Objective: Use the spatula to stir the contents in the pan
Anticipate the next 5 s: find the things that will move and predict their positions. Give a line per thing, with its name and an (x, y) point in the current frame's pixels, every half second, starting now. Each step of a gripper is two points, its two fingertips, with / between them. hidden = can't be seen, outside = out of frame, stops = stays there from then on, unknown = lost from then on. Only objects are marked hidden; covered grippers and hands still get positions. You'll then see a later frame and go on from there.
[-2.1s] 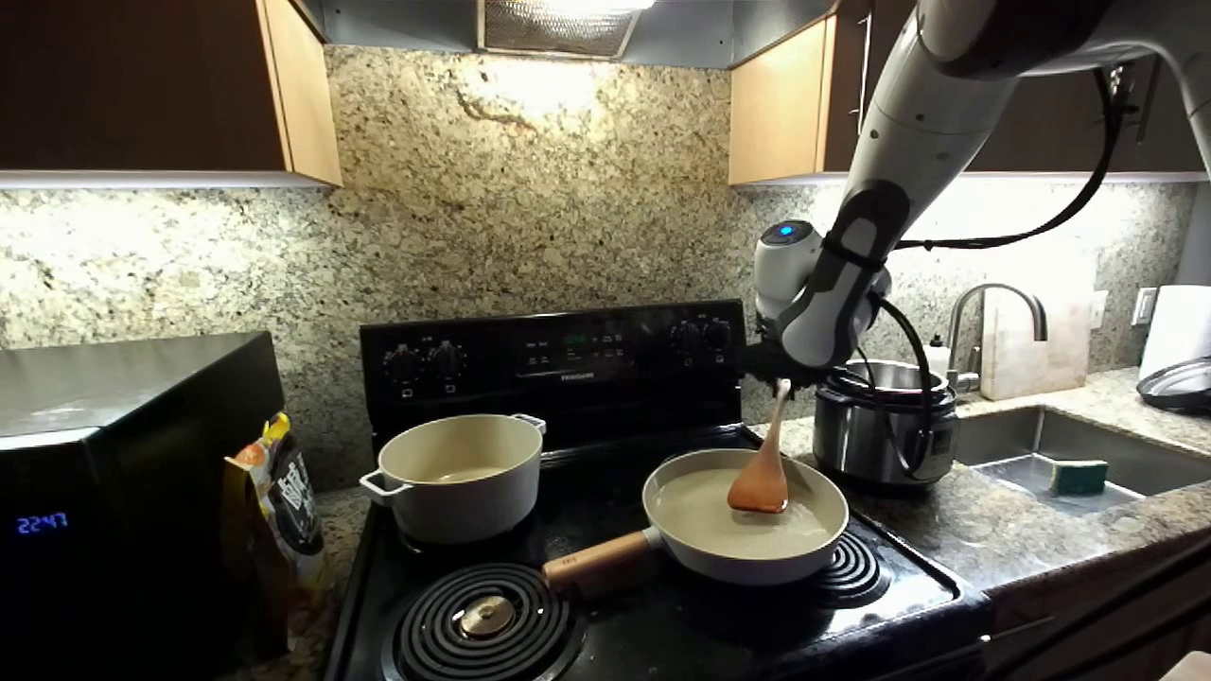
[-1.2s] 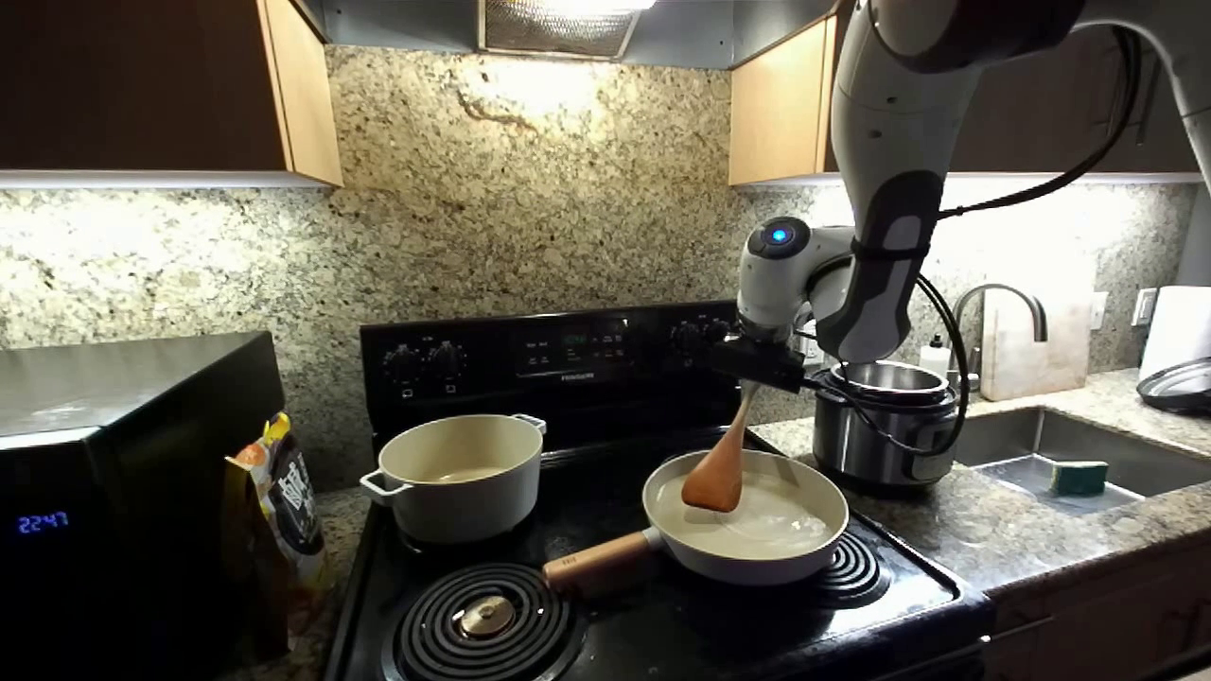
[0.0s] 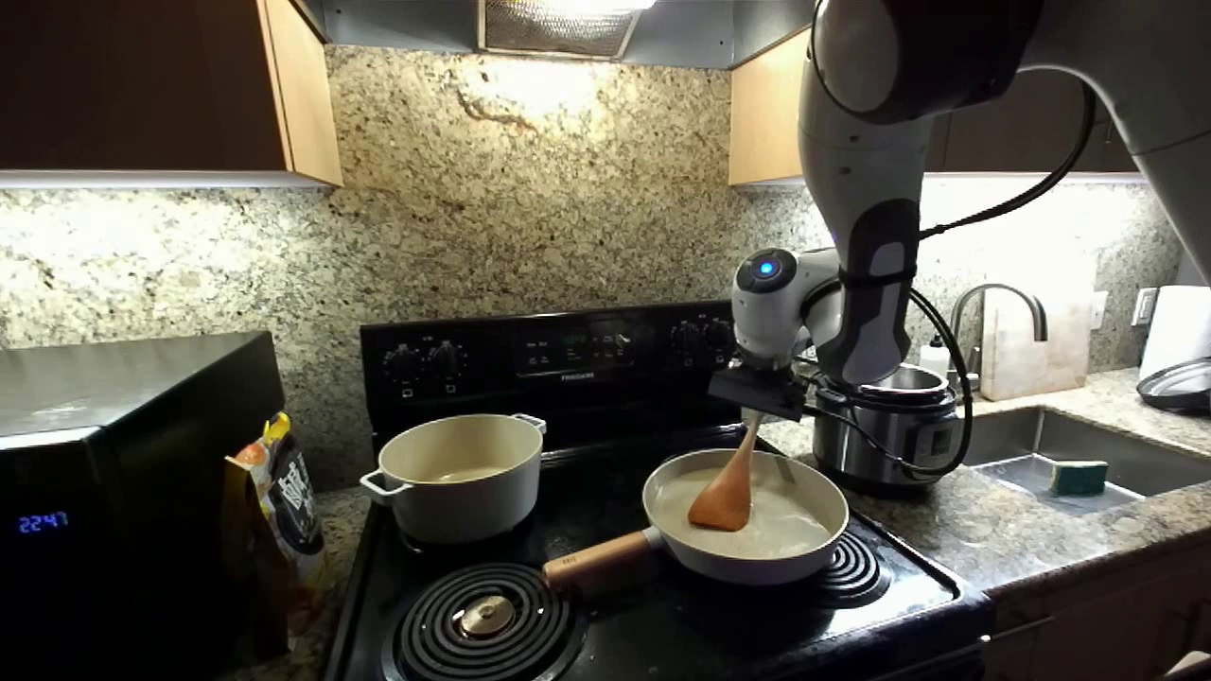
wooden spatula: (730, 479) (749, 471) (764, 481) (753, 497) (729, 493) (736, 475) (758, 470) (740, 474) (721, 479) (723, 467) (755, 469)
gripper: (773, 402)/(760, 398) (796, 399)/(782, 395) (818, 418)/(804, 414) (801, 439)/(787, 434) (771, 428)/(757, 424) (784, 411)/(772, 406) (810, 418)/(796, 413) (788, 426)/(774, 422) (773, 409)/(760, 405) (771, 395)/(758, 391) (801, 397)/(788, 393)

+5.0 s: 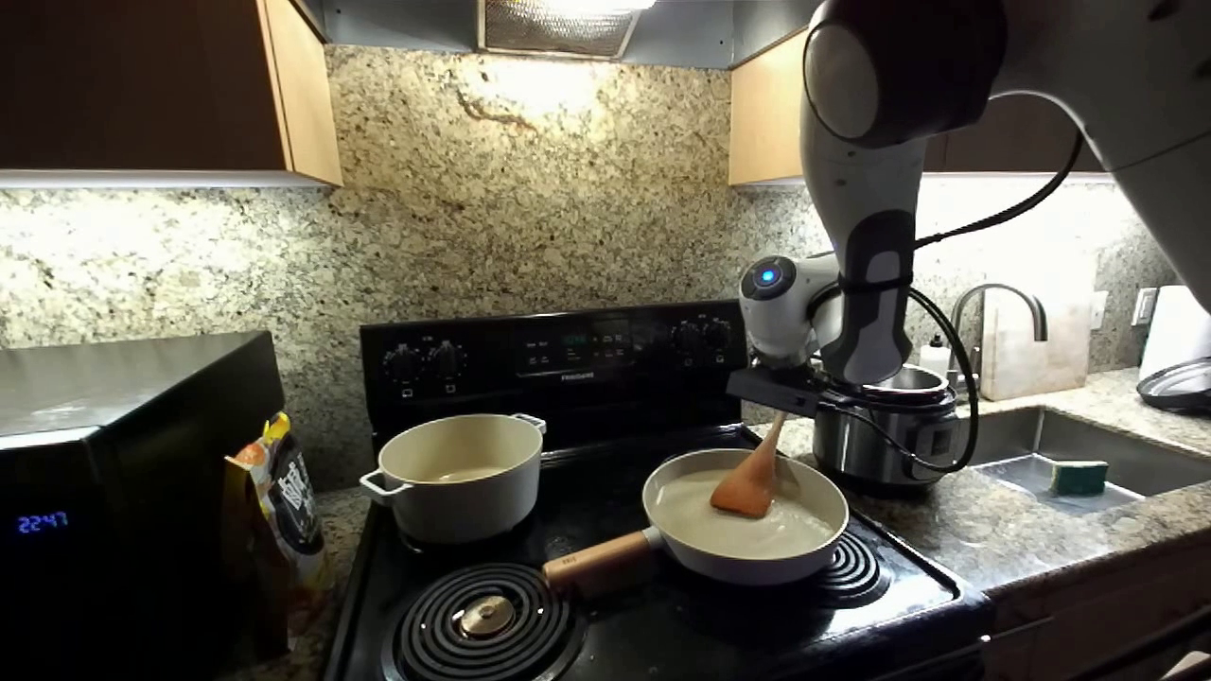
wooden spatula: (755, 469) (768, 481) (749, 496) (723, 491) (727, 474) (731, 470) (726, 474) (721, 479) (722, 479) (738, 480) (743, 491)
gripper: (801, 397)/(788, 393) (820, 410)/(806, 406) (799, 432)/(785, 428) (767, 423)/(754, 419) (761, 399)/(748, 395) (801, 404)/(787, 401) (793, 425)/(780, 422) (765, 415)/(752, 412) (762, 403)/(748, 401) (783, 401)/(770, 400) (798, 408)/(785, 407)

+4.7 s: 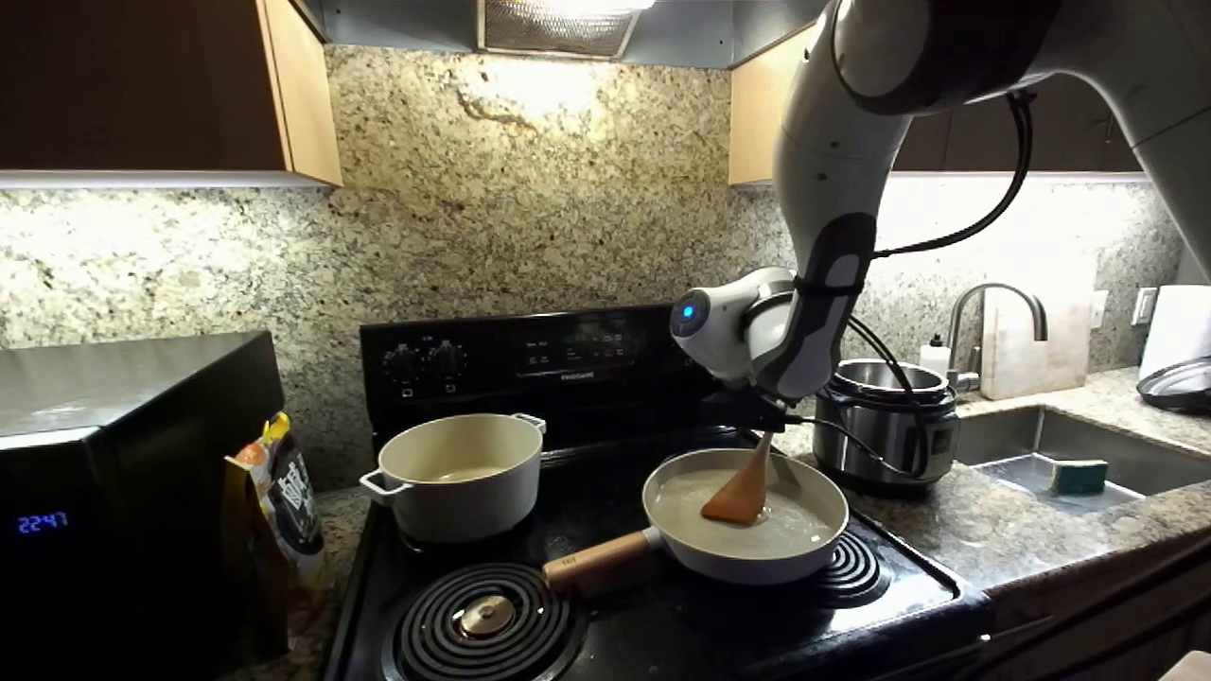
wooden spatula: (745, 481) (742, 496) (733, 490) (721, 479) (729, 477) (739, 481) (733, 485) (730, 489) (733, 496) stops
gripper: (792, 403)/(779, 402) (796, 414)/(783, 413) (779, 426)/(765, 424) (768, 401)/(755, 400) (787, 399)/(774, 398) (801, 409)/(789, 407) (795, 419)/(782, 417) (794, 418)/(781, 416) (798, 428)/(785, 426) (816, 446)/(804, 445) (803, 438)/(790, 437)

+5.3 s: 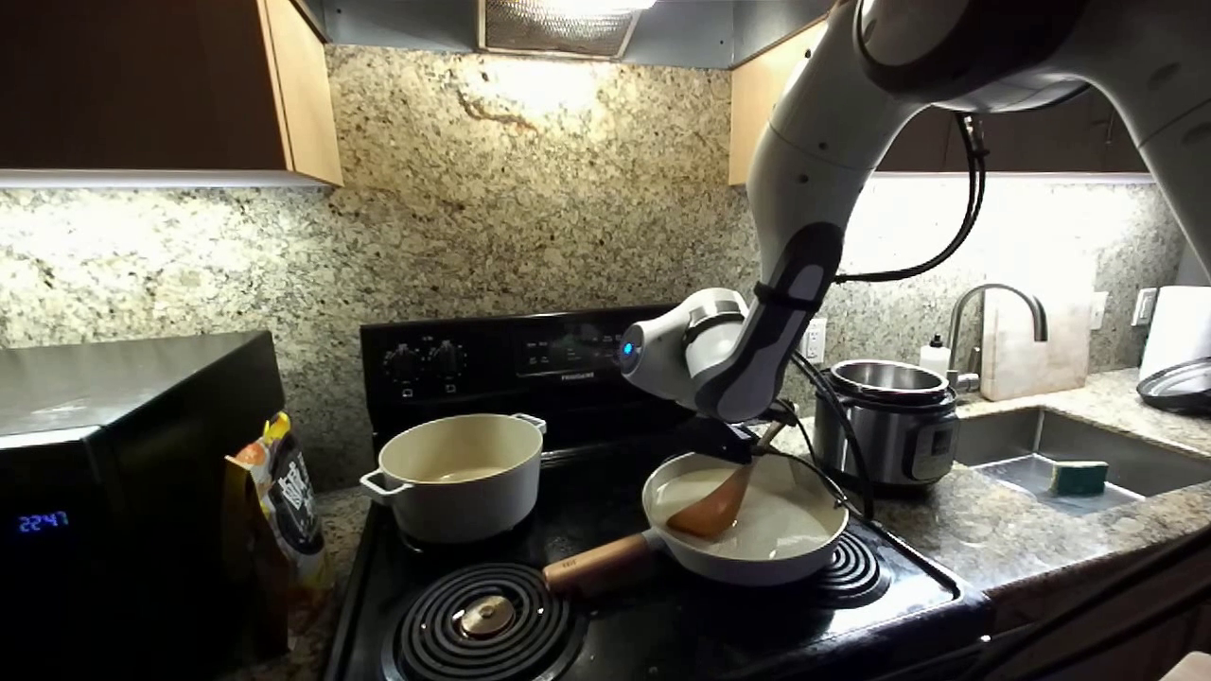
gripper: (792, 420)/(780, 418) (809, 405)/(797, 403) (823, 406)/(812, 404) (822, 417)/(810, 415) (827, 427)/(810, 424) (831, 423)/(792, 416) (809, 410)/(757, 407) (808, 397)/(754, 404) (805, 386)/(755, 405) (793, 397)/(744, 415) (783, 445)/(743, 469)

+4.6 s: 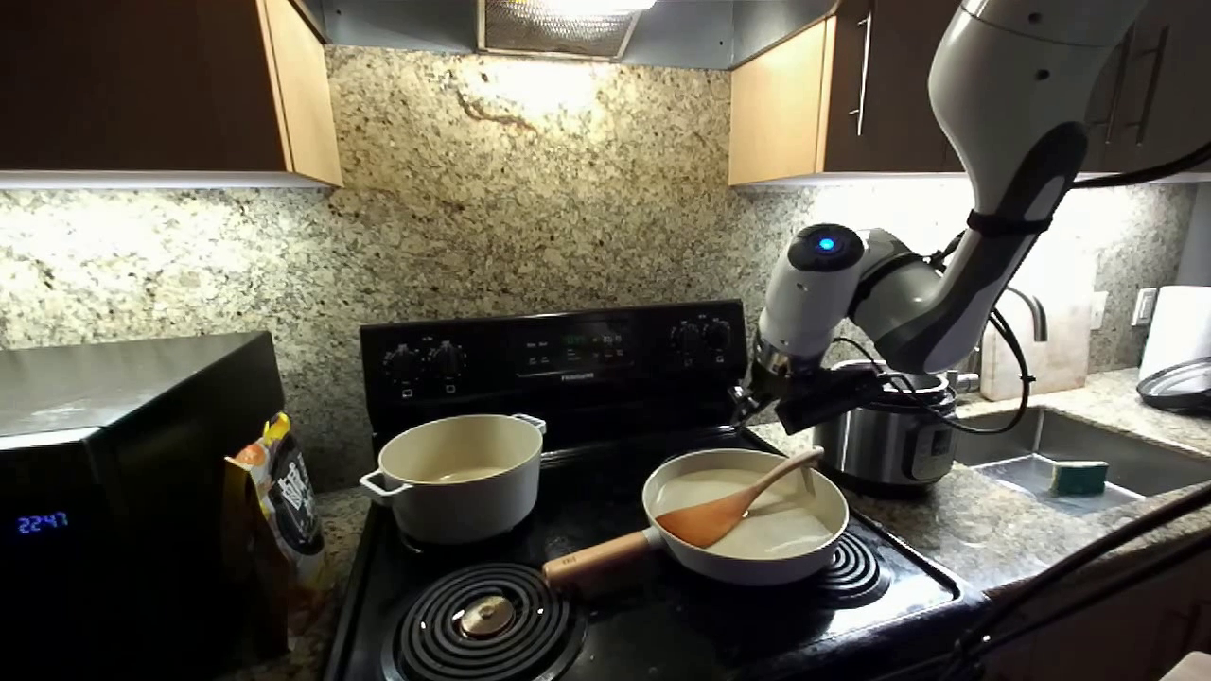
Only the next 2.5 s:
gripper: (785, 408)/(738, 427) (792, 453)/(751, 478) (822, 473)/(778, 498) (823, 462)/(778, 485) (822, 435)/(777, 460) (839, 462)/(794, 492)

